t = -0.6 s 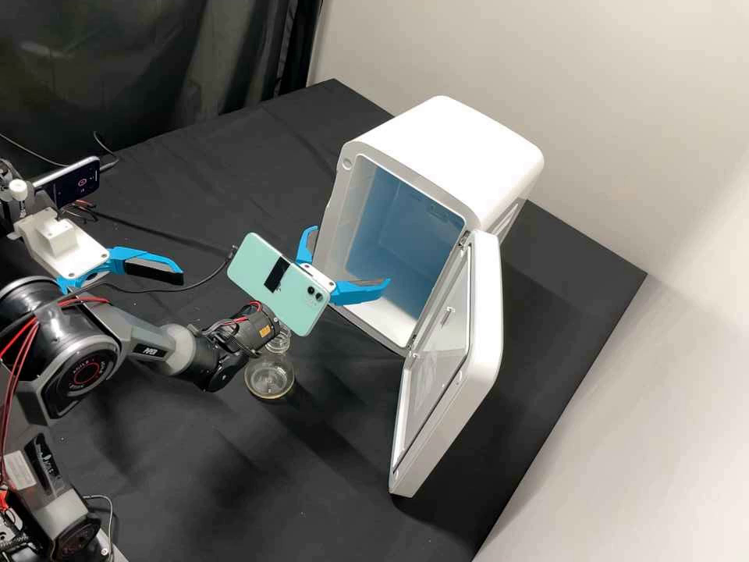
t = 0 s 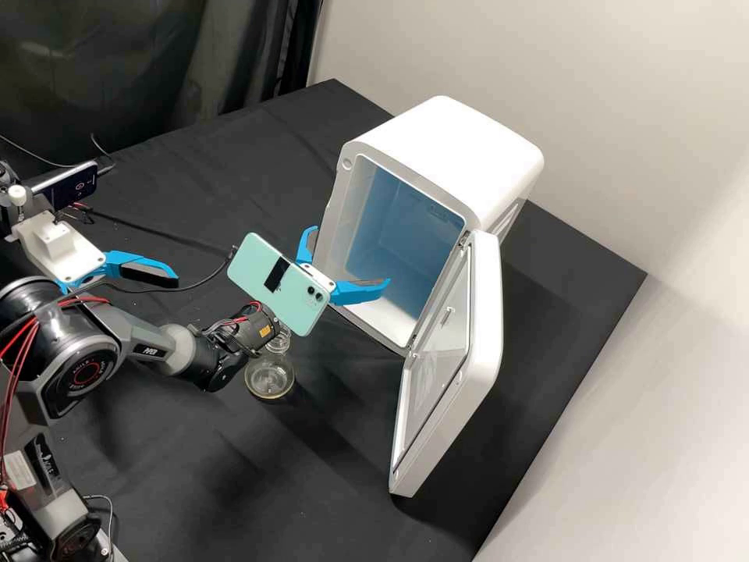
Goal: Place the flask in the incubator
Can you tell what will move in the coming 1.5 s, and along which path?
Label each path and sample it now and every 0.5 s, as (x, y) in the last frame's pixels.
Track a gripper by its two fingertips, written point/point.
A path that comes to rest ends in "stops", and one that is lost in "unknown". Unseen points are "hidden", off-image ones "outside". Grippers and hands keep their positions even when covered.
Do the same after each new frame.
robot's left gripper: (72, 335)/(169, 274) (68, 308)/(162, 257) (71, 316)/(159, 269) (97, 300)/(175, 255)

